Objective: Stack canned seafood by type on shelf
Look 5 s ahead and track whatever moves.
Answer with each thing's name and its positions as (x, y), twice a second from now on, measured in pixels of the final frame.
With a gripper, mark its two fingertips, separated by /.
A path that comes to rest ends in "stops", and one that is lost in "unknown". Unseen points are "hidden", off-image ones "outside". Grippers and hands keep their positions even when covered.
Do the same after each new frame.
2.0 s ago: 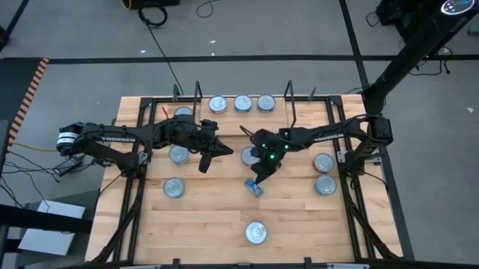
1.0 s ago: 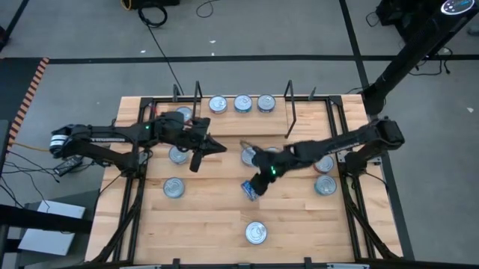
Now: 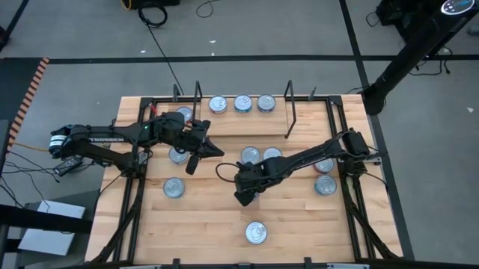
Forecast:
dark blue seafood can: (252, 190) hidden hidden hidden hidden hidden hidden (268, 123) stops
robot's left gripper: (223, 155)/(223, 155) (223, 155)/(223, 155) (224, 154)/(224, 154) (224, 154)/(224, 154) (224, 153)/(224, 153) (225, 151)/(225, 151) (225, 149)/(225, 149) (220, 153)/(220, 153) (205, 173)/(205, 173) (190, 189)/(190, 189) (185, 198)/(186, 199)
robot's right gripper: (246, 193)/(256, 185) (251, 187)/(256, 182) (257, 135)/(258, 128) (267, 126)/(268, 120) (268, 134)/(269, 123) (265, 128)/(268, 117) (263, 135)/(264, 134) (262, 156)/(262, 156) (275, 170)/(275, 170) (289, 166)/(289, 166) (292, 164)/(292, 163)

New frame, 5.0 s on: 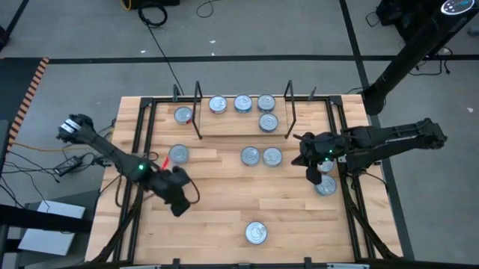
teal seafood can: hidden hidden (174, 185) (173, 185) hidden hidden hidden (214, 203) (232, 216) (235, 221) (235, 215)
robot's left gripper: (185, 198)/(186, 199) (179, 195)/(182, 200) (179, 199)/(180, 200) (192, 207)/(192, 207) (181, 194)/(186, 198) (178, 191)/(183, 197) (191, 195)/(191, 195) (218, 202)/(218, 202) (232, 220)/(232, 220) (235, 221)/(235, 221) (237, 210)/(237, 210)
robot's right gripper: (292, 164)/(292, 163) (292, 162)/(292, 161) (291, 161)/(291, 160) (291, 161)/(291, 160) (291, 160)/(291, 160) (290, 159)/(290, 159) (290, 154)/(290, 154) stops

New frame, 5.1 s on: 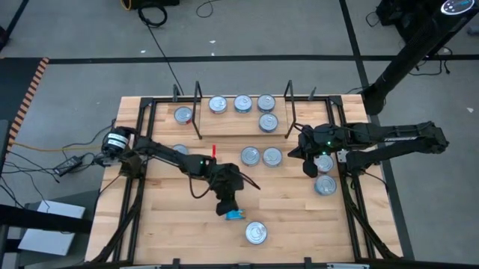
robot's left gripper: (237, 209)/(237, 209) (240, 201)/(240, 205) (239, 193)/(241, 202) (234, 202)/(237, 215) (231, 203)/(235, 217) (227, 205)/(230, 217) (226, 208)/(228, 218) (224, 203)/(225, 210) (233, 144)/(236, 151) (236, 120)/(238, 127) (239, 121)/(242, 129)
robot's right gripper: (288, 156)/(288, 156) (288, 156)/(288, 155) (288, 156)/(288, 156) (288, 157)/(288, 157) (288, 157)/(288, 157) (288, 157)/(288, 157) (288, 156)/(288, 155) (288, 155)/(288, 154) (288, 153)/(288, 153) (288, 146)/(288, 145) (288, 143)/(288, 142)

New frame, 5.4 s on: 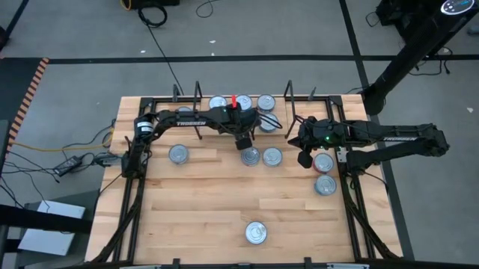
robot's left gripper: (242, 122)/(245, 130) (243, 122)/(246, 130) (243, 124)/(247, 134) (241, 119)/(245, 129) (248, 119)/(252, 126) (270, 143)/(270, 143) (284, 155)/(284, 155) (288, 165)/(288, 165) (257, 152)/(257, 152) (236, 146)/(236, 146) (233, 150)/(233, 150)
robot's right gripper: (288, 143)/(288, 142) (288, 143)/(288, 142) (288, 143)/(288, 142) (288, 143)/(288, 142) (289, 146)/(289, 146) (304, 154)/(304, 154) (321, 162)/(321, 162) (318, 163)/(318, 163) (317, 164)/(317, 164) (316, 163)/(316, 163) (286, 175)/(286, 175)

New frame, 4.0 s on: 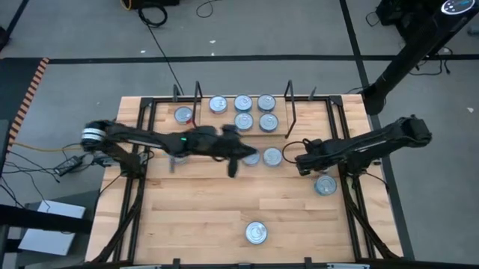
red seafood can: hidden hidden hidden (278, 183) (272, 188) stops
robot's left gripper: (257, 152)/(257, 152) (236, 146)/(236, 146) (233, 150)/(233, 150) (232, 154)/(232, 154) (230, 160)/(230, 160) stops
robot's right gripper: (317, 164)/(317, 164) (316, 163)/(316, 163) (286, 175)/(286, 175) (266, 188)/(266, 188) (270, 196)/(272, 192) (266, 202)/(275, 188) (270, 210)/(273, 194) (271, 202)/(272, 196) (272, 205)/(272, 200) (274, 210)/(275, 204) (273, 209)/(274, 203)

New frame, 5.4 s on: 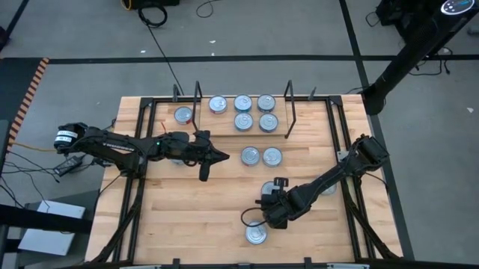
red seafood can: (271, 191) (271, 191) (271, 189) (266, 200) (257, 213) (254, 213) (256, 207) (254, 210) (246, 218) stops
robot's left gripper: (229, 157)/(229, 157) (229, 157)/(229, 157) (229, 157)/(229, 157) (229, 156)/(229, 156) (229, 156)/(229, 156) (229, 156)/(229, 156) (229, 156)/(229, 156) (229, 156)/(229, 156) (229, 155)/(229, 155) (227, 161)/(227, 161) (223, 181)/(223, 181)
robot's right gripper: (271, 205)/(272, 199) (272, 206)/(272, 200) (273, 201)/(273, 200) (266, 207)/(266, 207) (259, 221)/(259, 221) (255, 215)/(255, 215) (258, 207)/(258, 207) (256, 208)/(256, 207) (255, 204)/(255, 204) (253, 213)/(252, 205) (275, 209)/(275, 205)

